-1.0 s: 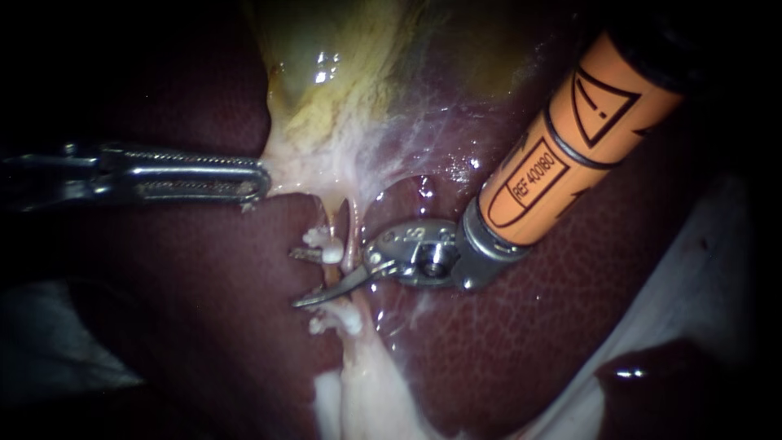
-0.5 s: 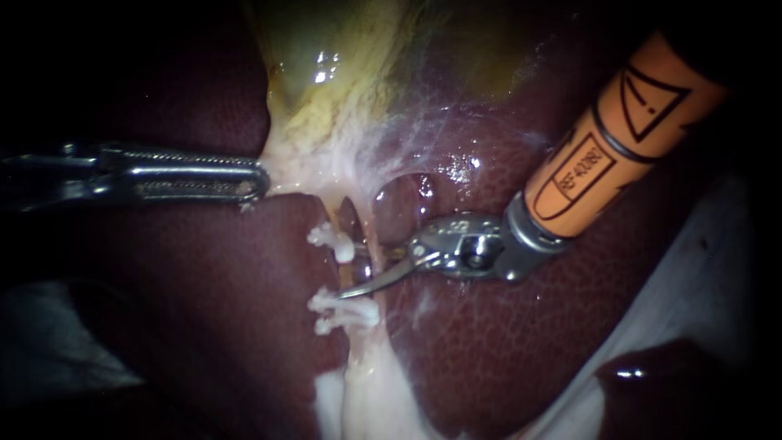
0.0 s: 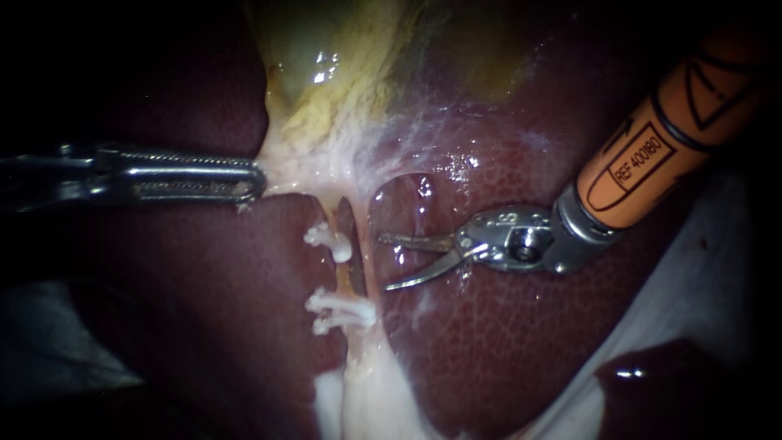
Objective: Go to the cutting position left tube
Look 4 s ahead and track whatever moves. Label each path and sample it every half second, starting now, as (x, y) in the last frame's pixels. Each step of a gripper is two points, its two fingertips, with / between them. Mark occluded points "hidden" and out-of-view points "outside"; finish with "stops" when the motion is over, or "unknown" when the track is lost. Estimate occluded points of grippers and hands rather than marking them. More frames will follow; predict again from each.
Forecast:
right gripper: (378, 237)/(385, 288) (402, 235)/(412, 287) (376, 258)/(385, 315) (347, 269)/(354, 326) (353, 253)/(359, 306) (328, 260)/(335, 313) (302, 267)/(310, 320) (283, 269)/(290, 322) (271, 262)/(277, 316)

